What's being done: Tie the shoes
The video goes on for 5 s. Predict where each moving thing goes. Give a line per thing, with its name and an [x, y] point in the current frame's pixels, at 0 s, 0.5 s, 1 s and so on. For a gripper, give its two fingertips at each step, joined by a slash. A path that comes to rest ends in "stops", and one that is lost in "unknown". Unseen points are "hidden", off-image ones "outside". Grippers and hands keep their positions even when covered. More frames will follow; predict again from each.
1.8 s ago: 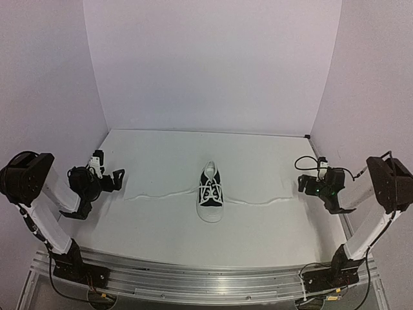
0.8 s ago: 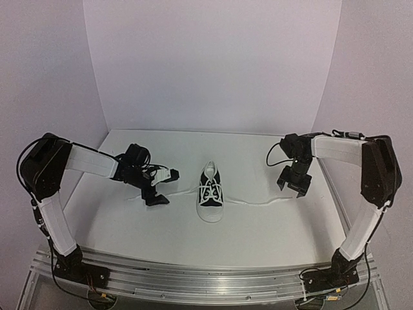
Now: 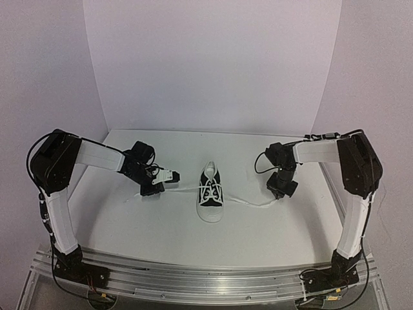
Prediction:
white shoelace: [210, 194] [205, 185] [196, 187] [197, 188] [196, 185] [194, 184] [196, 184] [196, 185] [195, 189] [195, 196] [198, 196]
robot's left gripper: [163, 190]/[163, 190] [168, 176]/[168, 176] [169, 180]/[169, 180] [172, 176]/[172, 176] [170, 160]/[170, 161] [169, 156]/[169, 156] [170, 159]/[170, 159] [170, 159]/[170, 159] [169, 166]/[169, 166] [173, 192]/[173, 198] [196, 163]/[197, 172]
robot's right gripper: [278, 198]/[278, 198] [225, 131]/[225, 131] [176, 164]/[180, 166] [181, 156]/[196, 158] [164, 196]/[170, 186] [163, 195]/[171, 185] [174, 189]/[180, 183] [176, 191]/[177, 190] [176, 199]/[176, 199] [196, 206]/[196, 206] [216, 197]/[216, 197]

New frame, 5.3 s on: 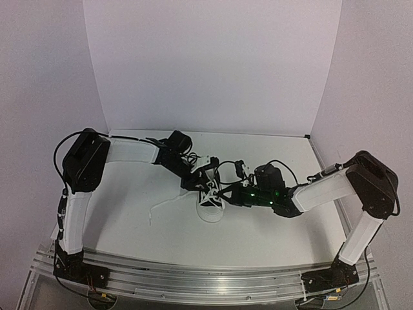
black and white sneaker: [210, 192] [210, 192] [210, 192] [210, 192] [209, 191] [209, 190] [209, 187] stops
white shoelace: [199, 196] [199, 195] [199, 195] [199, 193] [198, 192] [197, 190] [197, 188] stops
robot's left gripper: [208, 182]/[208, 190] [209, 179]/[209, 182] [207, 182]/[207, 182] [207, 176]/[207, 176] [207, 175]/[207, 175] [206, 174]/[206, 174] [206, 174]/[206, 175] [201, 160]/[202, 167] [196, 166]/[195, 174] [201, 170]/[200, 177] [195, 162]/[192, 171]
robot's right gripper: [218, 194]/[219, 194] [219, 191]/[219, 191] [219, 190]/[219, 190] [212, 178]/[212, 178] [209, 186]/[209, 186] [208, 181]/[208, 181] [207, 177]/[207, 177] [207, 179]/[207, 179] [206, 177]/[206, 177] [204, 176]/[204, 176] [202, 173]/[202, 173]

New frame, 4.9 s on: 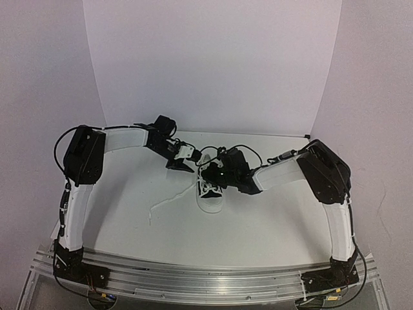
white shoelace: [197, 185] [196, 185] [196, 185] [196, 185] [196, 185] [196, 185] [194, 185] [193, 185] [193, 186] [200, 183] [210, 177]
robot's left gripper: [197, 163]/[194, 172] [200, 164]/[197, 171] [201, 166]/[200, 169] [201, 169]/[199, 173] [198, 172]/[198, 172] [194, 173]/[194, 173] [188, 171]/[188, 171] [188, 171]/[188, 171] [187, 172]/[187, 172] [185, 172]/[185, 173] [172, 167]/[172, 167]
robot's right gripper: [203, 174]/[203, 174] [202, 173]/[202, 173] [201, 174]/[201, 174] [201, 175]/[201, 175] [199, 172]/[202, 174] [204, 172]/[213, 171] [152, 215]/[156, 199] [150, 217]/[154, 203] [154, 215]/[154, 215] [187, 184]/[187, 184] [261, 161]/[261, 161]

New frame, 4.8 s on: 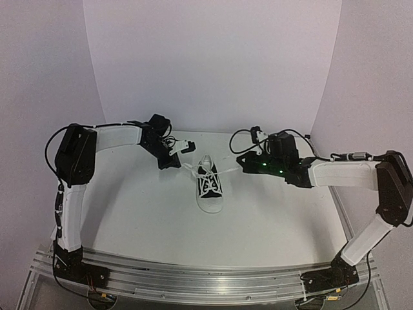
robot's left gripper: [179, 167]/[179, 167] [155, 172]/[155, 172] [142, 176]/[142, 176] [146, 168]/[146, 168] [159, 151]/[159, 151] [158, 148]/[158, 148] [157, 148]/[157, 148] [153, 162]/[155, 165] [176, 161]/[177, 172] [194, 161]/[197, 168] [198, 165]/[203, 171]
robot's right gripper: [238, 159]/[238, 159] [288, 164]/[288, 164] [286, 185]/[286, 185] [276, 185]/[283, 193] [219, 157]/[231, 150] [190, 174]/[194, 168] [190, 170]/[192, 166] [192, 171]/[192, 171] [194, 170]/[194, 170] [197, 163]/[197, 163] [199, 162]/[199, 162]

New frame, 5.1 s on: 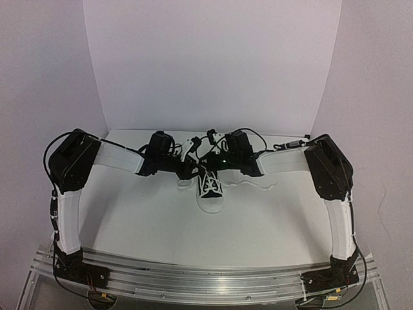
white shoelace: [214, 183] [214, 183] [214, 183] [214, 183] [214, 183] [213, 183] [203, 176] [201, 179] stops
robot's left gripper: [199, 166]/[204, 171] [204, 169]/[207, 173] [206, 172]/[207, 172] [207, 174]/[207, 174] [207, 176]/[208, 176] stops
robot's right gripper: [199, 161]/[199, 161] [199, 161]/[199, 161] [198, 162]/[203, 163] [221, 158]/[233, 161] [268, 177]/[280, 183] [267, 181]/[267, 181] [192, 114]/[192, 114] [173, 139]/[184, 145] [216, 125]/[227, 133] [202, 166]/[211, 170] [196, 169]/[203, 171]

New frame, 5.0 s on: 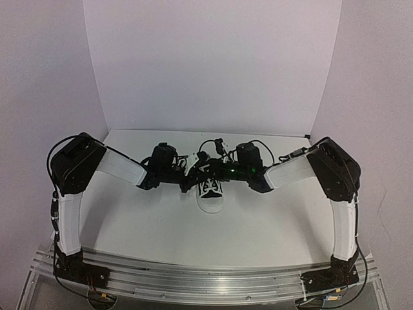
white shoelace: [201, 180] [201, 180] [200, 180] [199, 179] [199, 179] [203, 182] [209, 186] stops
robot's left gripper: [206, 179]/[206, 179] [205, 176]/[208, 183] [183, 152]/[183, 167] [173, 167]/[173, 179] [170, 175]/[170, 175] [190, 181]/[190, 182] [223, 199]/[222, 201] [221, 181]/[215, 202] [194, 157]/[197, 166] [200, 166]/[205, 170] [204, 167]/[205, 168]
robot's right gripper: [196, 169]/[203, 171] [201, 168]/[201, 168] [206, 166]/[206, 166] [204, 161]/[204, 161] [204, 159]/[204, 159] [203, 161]/[203, 161] [204, 163]/[204, 163] [204, 163]/[204, 163] [202, 158]/[202, 158] stops

